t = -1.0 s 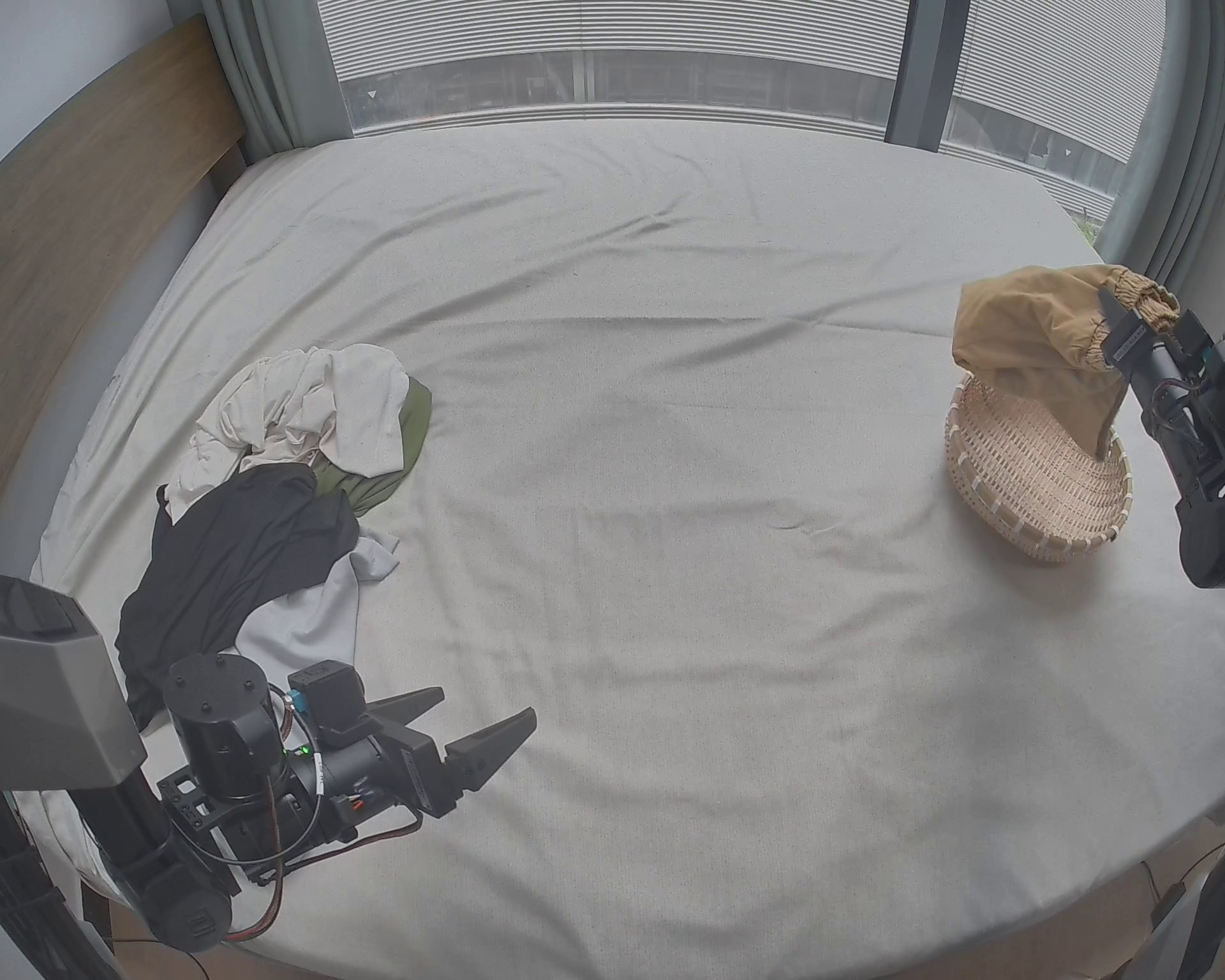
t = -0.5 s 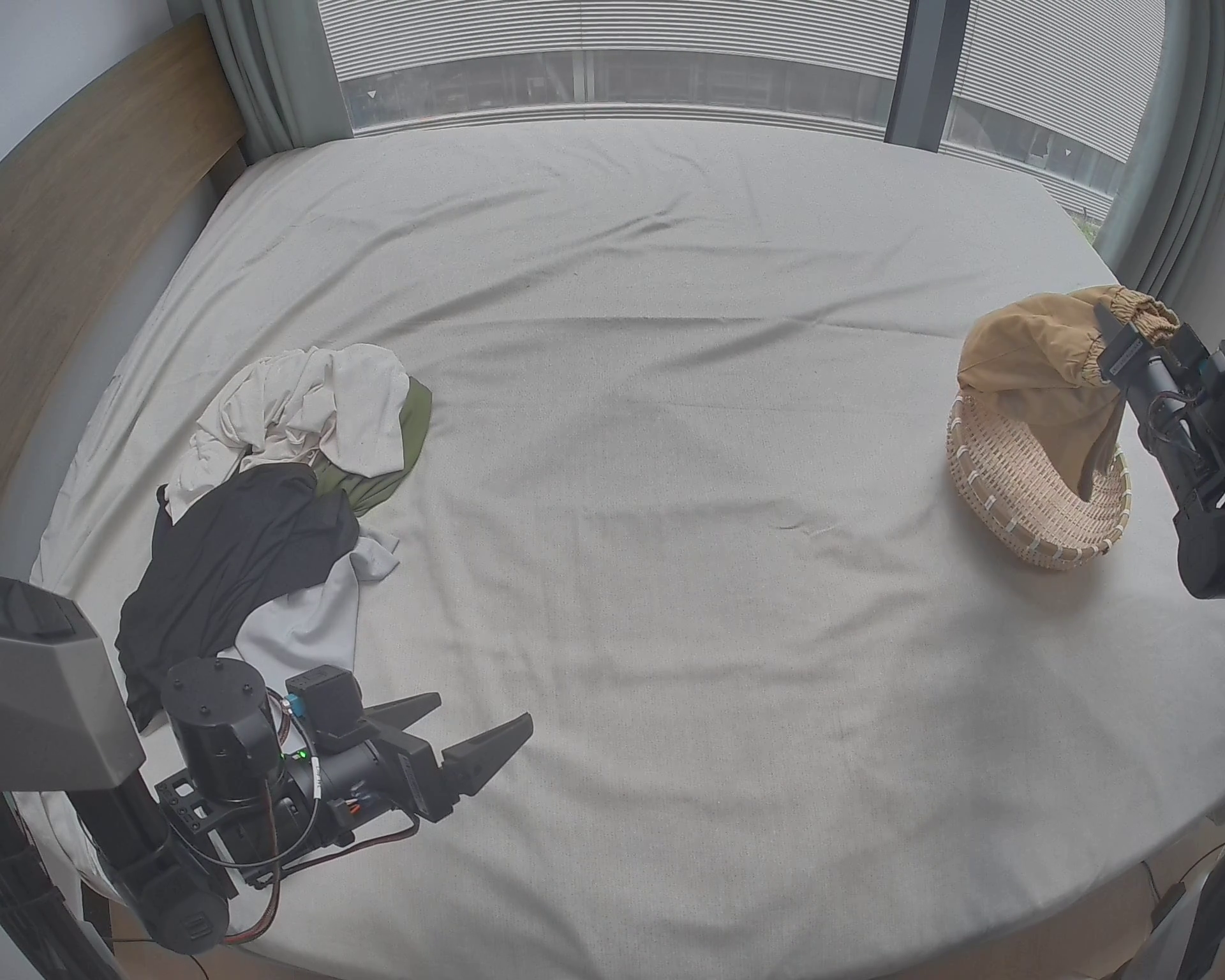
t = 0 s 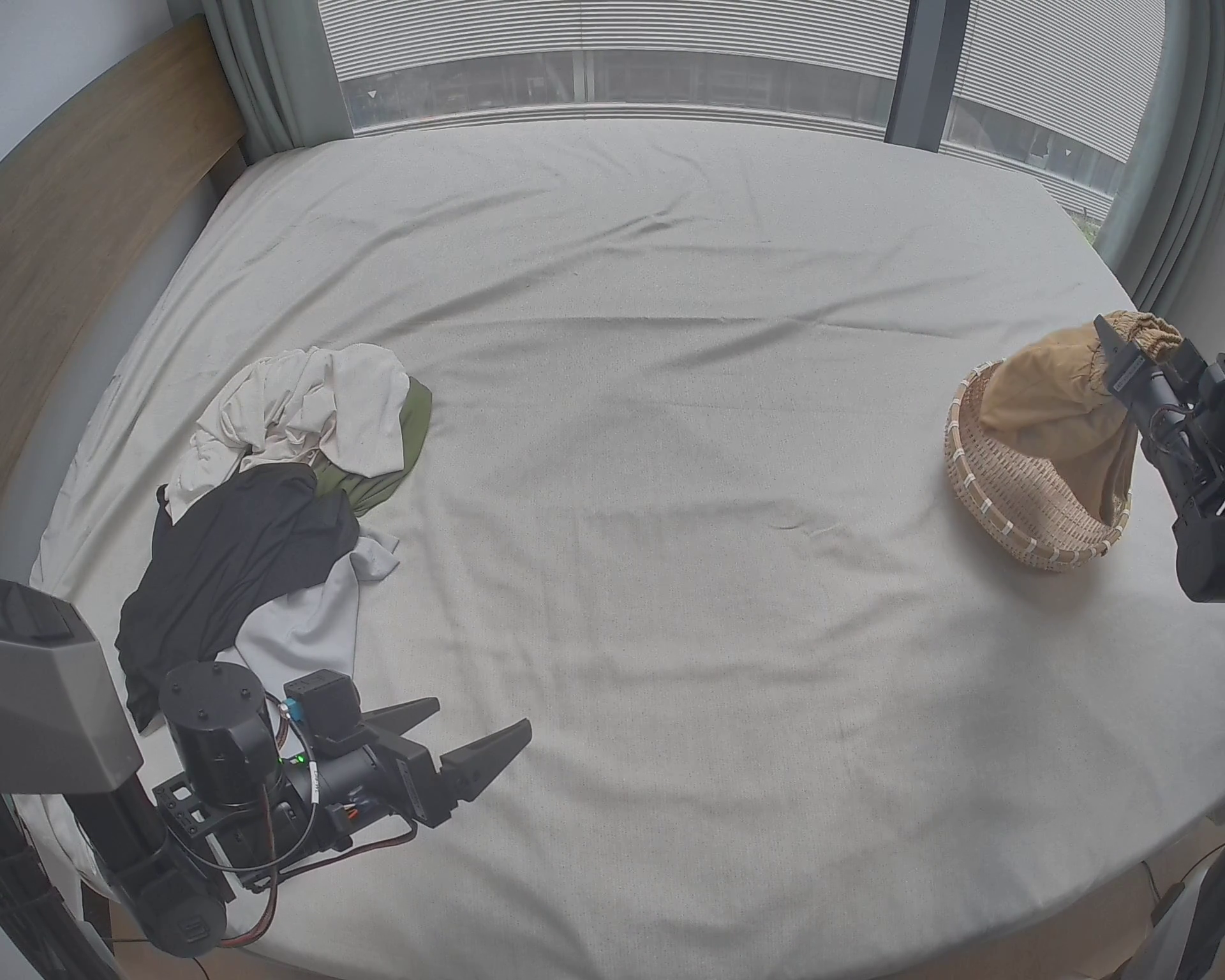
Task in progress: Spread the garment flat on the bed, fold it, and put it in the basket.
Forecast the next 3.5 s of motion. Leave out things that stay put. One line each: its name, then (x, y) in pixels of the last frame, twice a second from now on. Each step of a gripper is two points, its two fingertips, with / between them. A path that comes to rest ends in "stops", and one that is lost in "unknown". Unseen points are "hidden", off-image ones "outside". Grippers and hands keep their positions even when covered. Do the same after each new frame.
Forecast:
tan shorts: (1078, 406) (1072, 439) (1074, 459) stops
robot's left gripper: (438, 703)/(526, 728) (440, 704)/(528, 731) (406, 648)/(492, 678) (236, 698)/(297, 758) (104, 819)/(176, 869) (59, 819)/(143, 867) stops
robot's right gripper: (1102, 318)/(1135, 349) (1081, 412)/(1132, 451) (1033, 447)/(1084, 467) (1141, 624)/(1175, 604) (1137, 803)/(1199, 754) (1159, 811)/(1224, 763) (1160, 812)/(1223, 769) (1156, 817)/(1219, 772)

